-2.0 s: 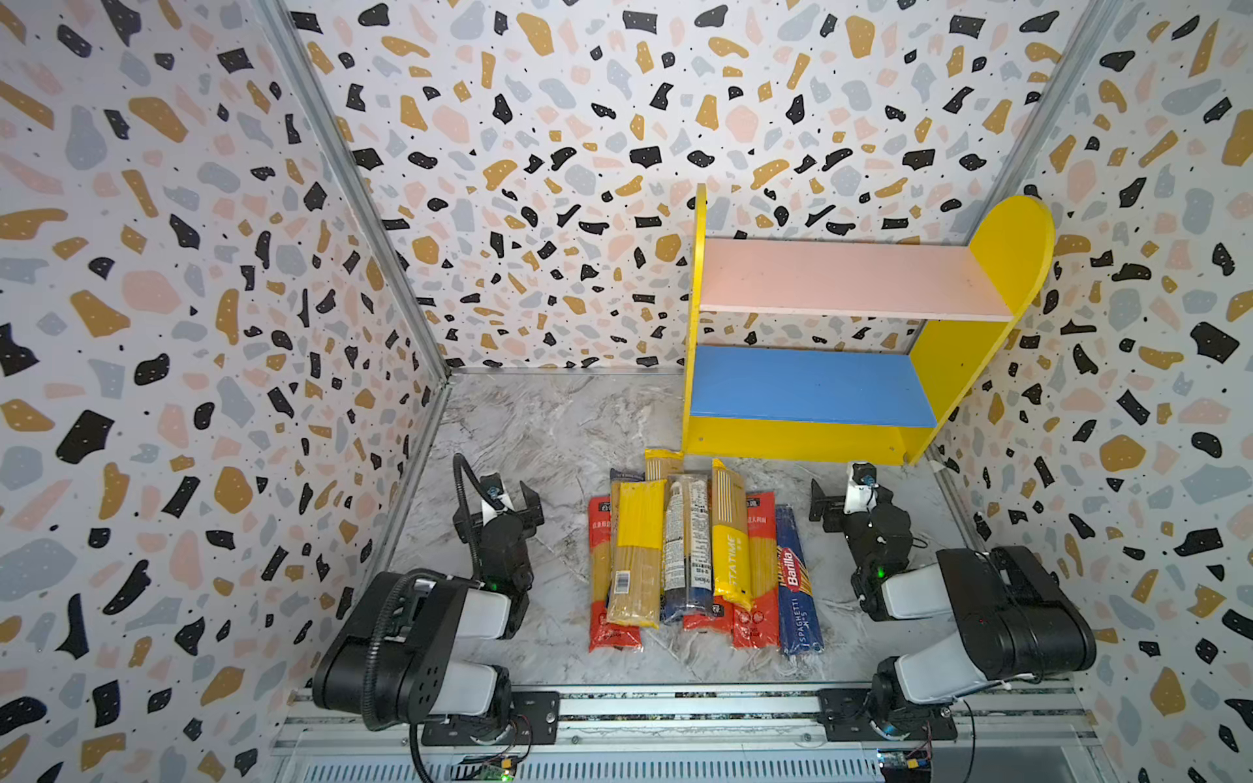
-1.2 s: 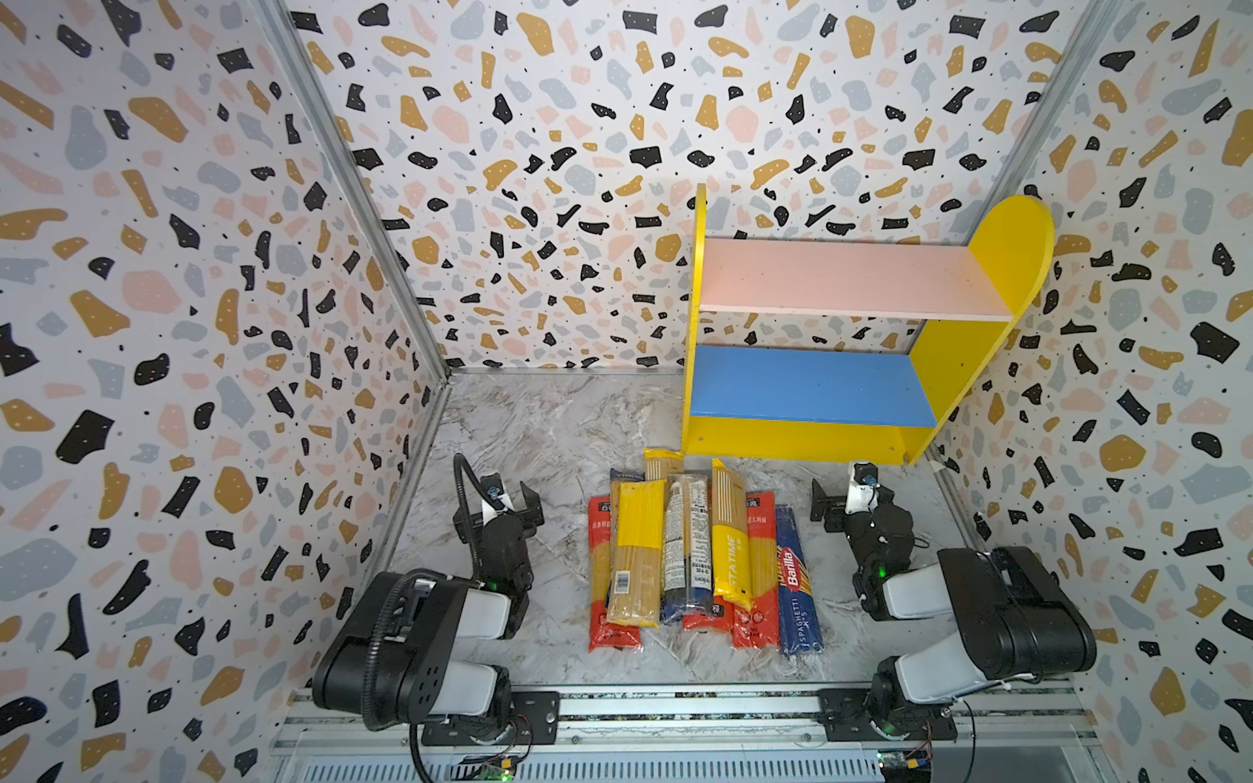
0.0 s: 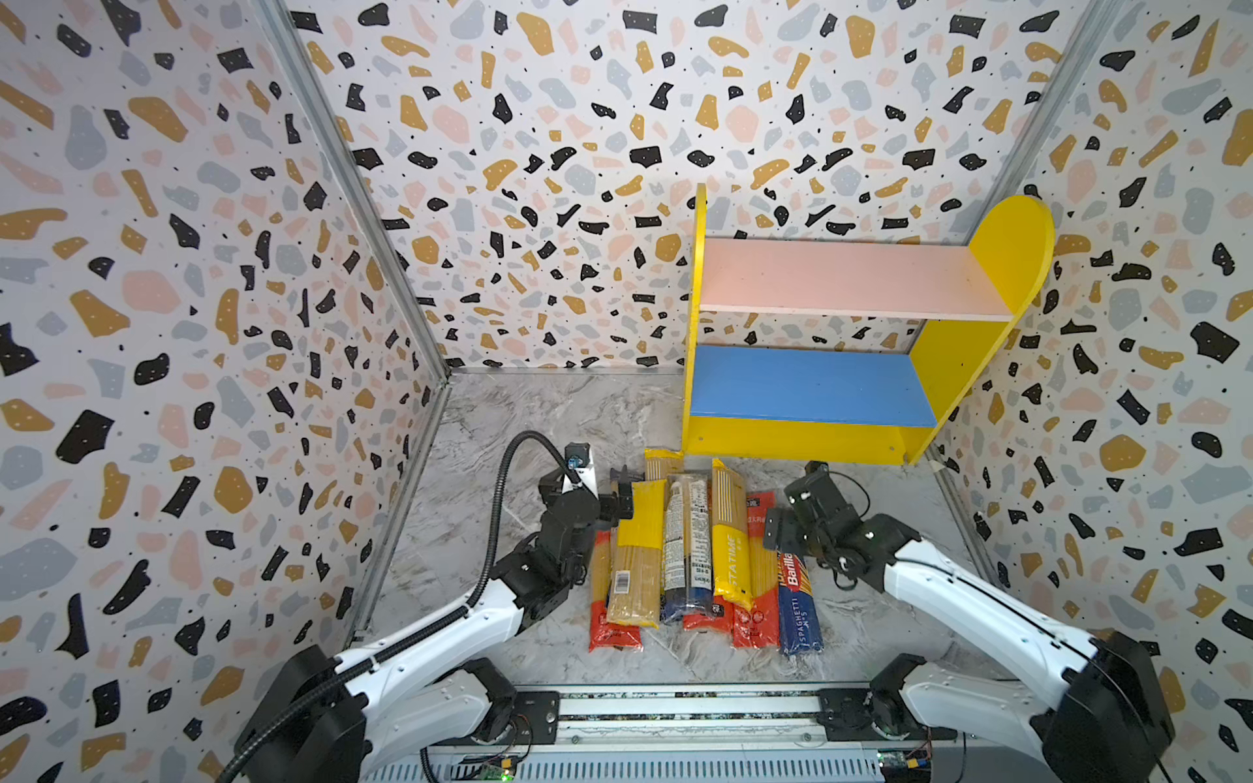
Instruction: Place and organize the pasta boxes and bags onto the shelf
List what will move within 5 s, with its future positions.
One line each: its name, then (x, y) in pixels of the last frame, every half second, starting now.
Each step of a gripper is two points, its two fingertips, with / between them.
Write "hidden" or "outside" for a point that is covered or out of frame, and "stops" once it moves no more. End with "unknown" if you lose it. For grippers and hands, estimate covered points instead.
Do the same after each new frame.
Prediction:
robot's left gripper: (570, 467)/(625, 470) (605, 493)/(662, 505) (604, 492)/(661, 505) (600, 491)/(657, 504) stops
robot's right gripper: (769, 524)/(821, 531) (787, 607)/(844, 617) (776, 621)/(834, 625) (769, 623)/(826, 622) (755, 628)/(811, 627) (754, 636)/(810, 640) (756, 638)/(812, 647) (763, 644)/(820, 654) (763, 649)/(819, 660) (763, 627)/(818, 637) (772, 625)/(796, 628)

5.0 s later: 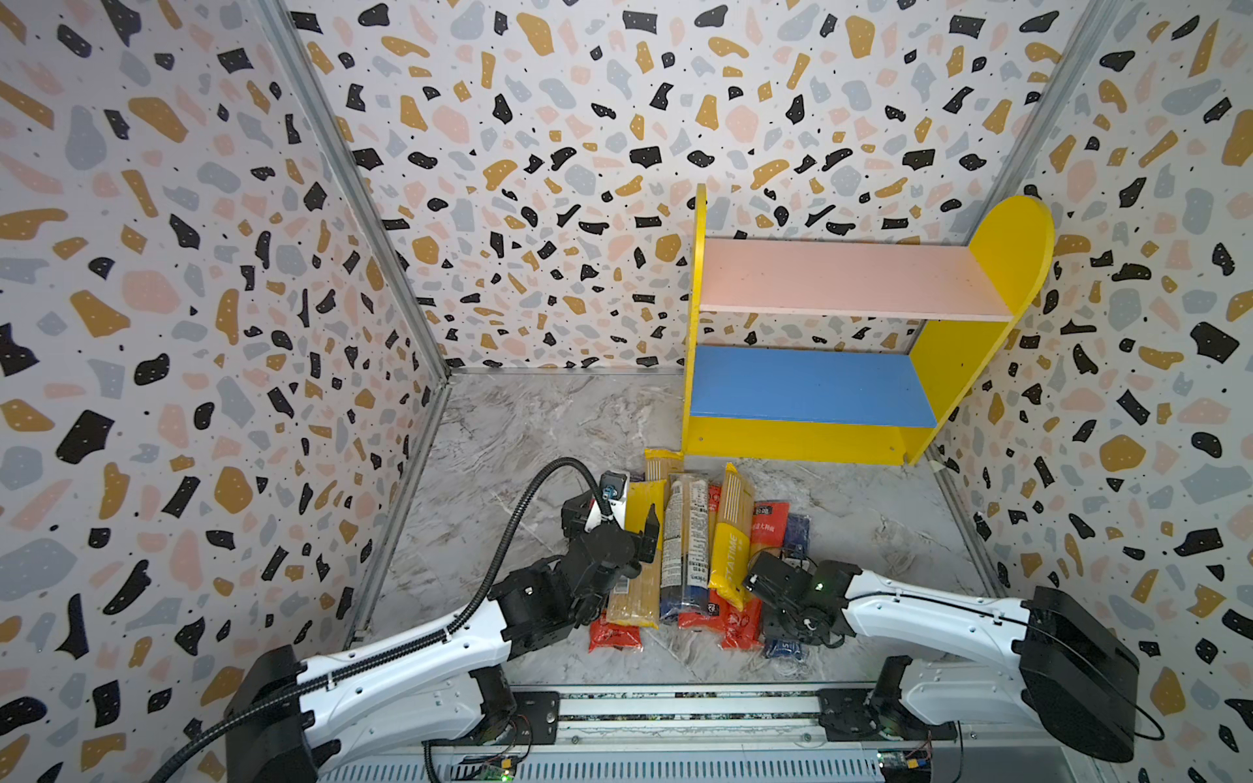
blue Barilla spaghetti bag: (789, 585) (805, 585) (809, 554) (791, 515) (791, 440) (791, 301) (871, 270) (951, 238) (967, 238) (952, 249) (943, 274)
robot's left gripper: (594, 493)/(652, 508) (585, 490)/(643, 503) (584, 482)/(644, 494) (592, 475)/(652, 488) (601, 466)/(661, 481) (609, 460)/(669, 477) (625, 455)/(683, 475) (638, 457)/(695, 480) stops
robot's right gripper: (772, 625)/(796, 628) (792, 620)/(815, 625) (795, 587)/(815, 591) (782, 555)/(802, 556) (780, 487)/(800, 486) (779, 353)/(802, 351) (862, 268)/(886, 270) (927, 276)/(951, 280) (932, 290)/(956, 294) (927, 293)/(953, 297) (923, 261)/(976, 272)

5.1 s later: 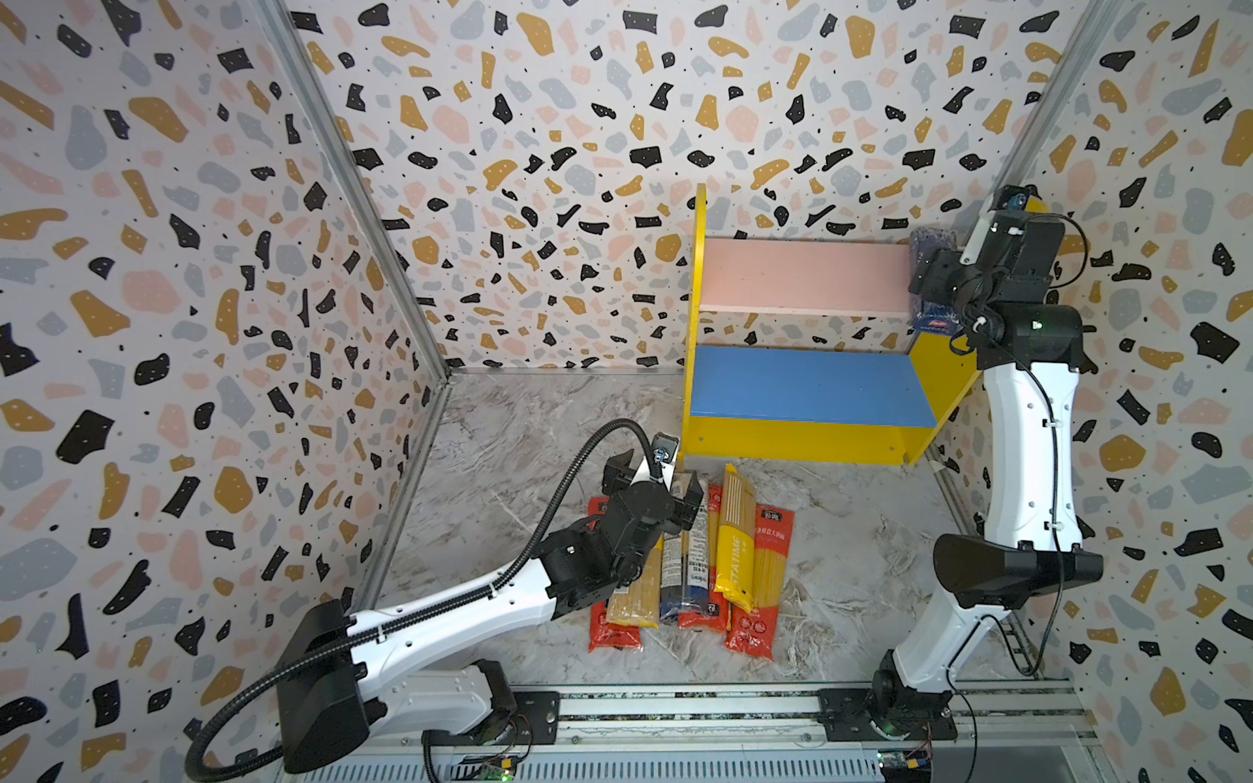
robot's left gripper: (636, 454)/(693, 475) (627, 456)/(686, 476) (620, 461)/(679, 480) (621, 462)/(680, 481) (617, 460)/(676, 478) (568, 485)/(629, 493) (546, 514)/(605, 516) (553, 515)/(612, 518) stops
robot's right gripper: (926, 258)/(981, 270) (870, 265)/(921, 273) (864, 280)/(913, 290) (904, 280)/(953, 294) (823, 303)/(875, 308) (741, 465)/(790, 457) (734, 557)/(778, 551) (717, 556)/(763, 557) (710, 565)/(754, 569) (707, 560)/(726, 563) (727, 575)/(745, 576)

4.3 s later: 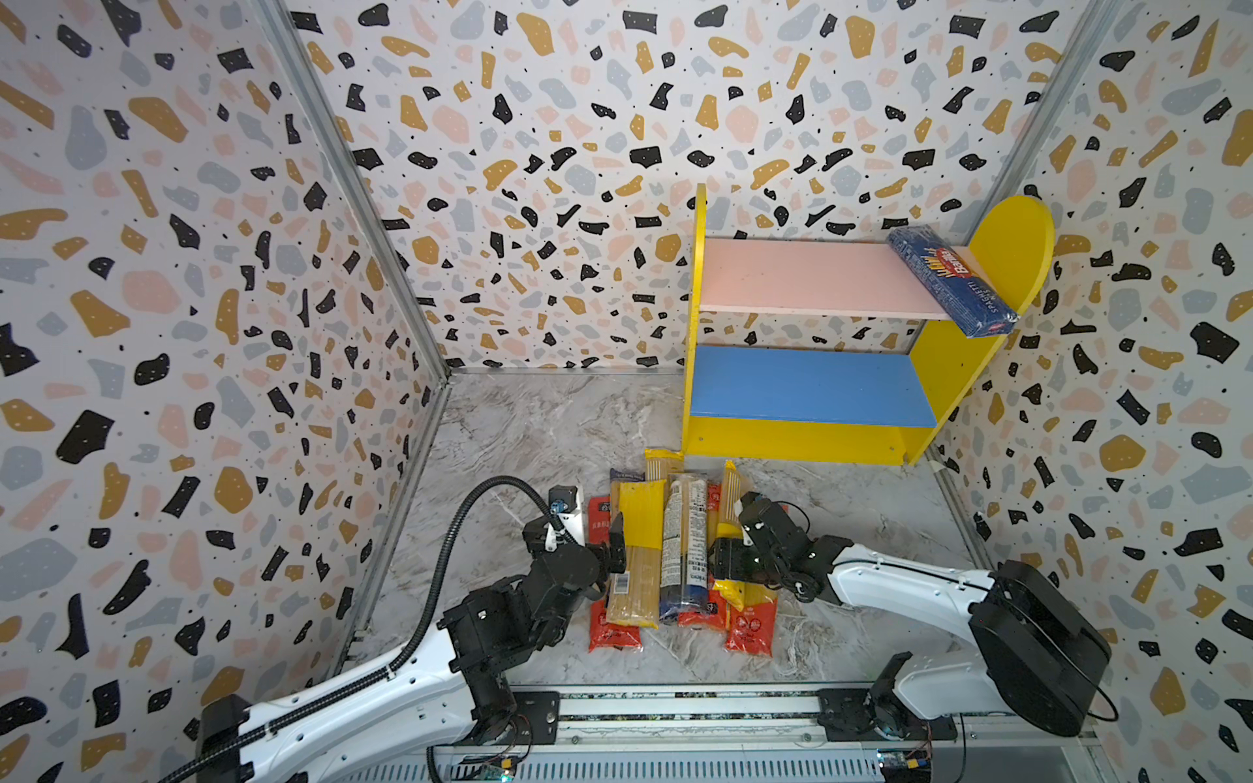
yellow spaghetti bag: (732, 534) (743, 542) (753, 549) (774, 513) (813, 438) (852, 341) (881, 253) (893, 245) (904, 238) hidden hidden
robot's left gripper: (562, 512)/(620, 517) (561, 512)/(620, 516) (562, 507)/(621, 512) (568, 497)/(629, 502) (577, 484)/(638, 491) (616, 433)/(681, 447) (682, 394)/(746, 418) (685, 398)/(746, 424) (680, 402)/(741, 426) (663, 400)/(726, 421) (651, 405)/(715, 425)
robot's right gripper: (705, 562)/(737, 565) (716, 563)/(734, 566) (740, 587)/(757, 588) (755, 546)/(772, 545) (799, 494)/(818, 491) (806, 380)/(830, 376) (855, 289)/(881, 288) (865, 288)/(887, 287) (883, 279)/(906, 279) (880, 271)/(921, 271) (860, 256)/(924, 257)

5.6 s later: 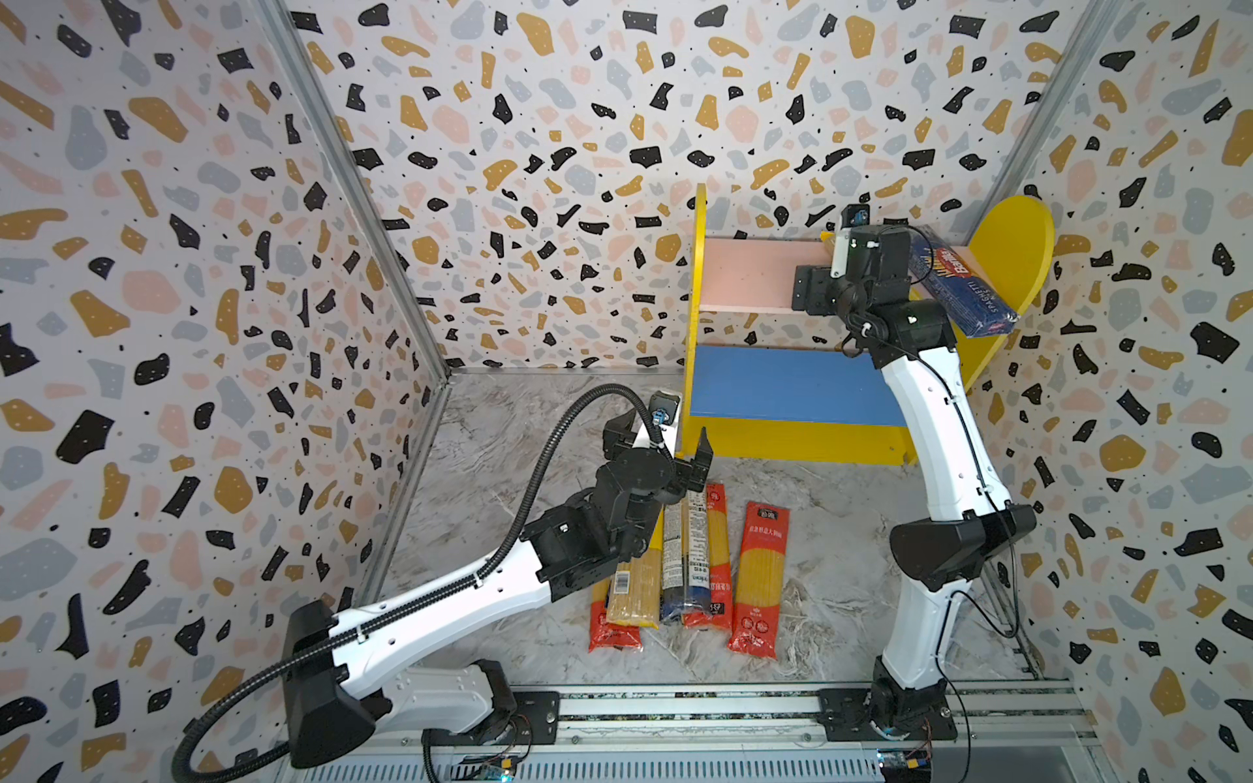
clear and navy spaghetti bag with white label: (685, 548) (685, 548) (685, 548) (685, 548) (685, 548) (685, 548) (685, 548) (685, 548) (688, 548) (706, 550) (710, 550)
robot's left gripper: (639, 413)/(703, 432) (639, 416)/(702, 435) (647, 415)/(709, 434) (631, 424)/(694, 440) (575, 471)/(638, 477) (578, 497)/(638, 501) (564, 508)/(623, 510) (538, 512)/(599, 509) (535, 513)/(595, 511) (546, 512)/(606, 512) (559, 510)/(619, 512)
robot's right gripper: (799, 276)/(855, 276) (816, 275)/(871, 280) (824, 273)/(878, 279) (763, 331)/(823, 327) (735, 467)/(791, 459) (737, 544)/(788, 538) (689, 571)/(738, 559) (660, 571)/(710, 556) (652, 583)/(703, 570) (709, 595)/(763, 591) (702, 591)/(756, 584)

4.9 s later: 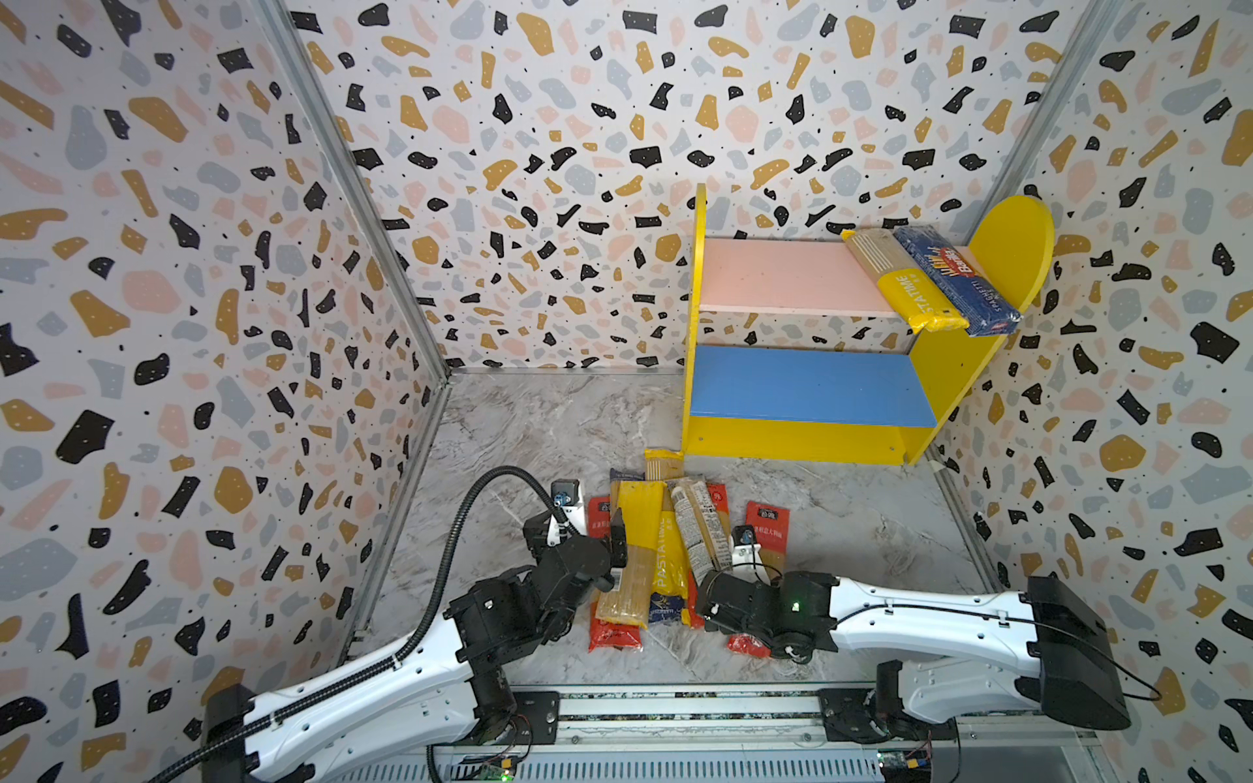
clear and navy spaghetti bag with white label: (711, 550) (708, 550) (708, 550) (709, 550) (711, 550) (716, 553) (739, 488) (767, 405) (813, 306) (852, 229) (857, 239)
robot's left gripper: (560, 510)/(619, 513) (559, 506)/(619, 509) (566, 506)/(625, 510) (564, 502)/(624, 504) (564, 501)/(623, 503) (569, 493)/(630, 494) (568, 482)/(631, 483) (570, 467)/(634, 469) (580, 464)/(643, 469) (595, 455)/(657, 465) (606, 452)/(667, 464)
robot's right gripper: (709, 596)/(763, 590) (698, 566)/(749, 559) (692, 573)/(728, 564) (698, 573)/(728, 565) (702, 572)/(727, 565) (710, 576)/(733, 570) (716, 532)/(739, 525) (756, 437)/(784, 429) (785, 260)/(822, 255) (834, 263)/(865, 260) (833, 265)/(864, 264)

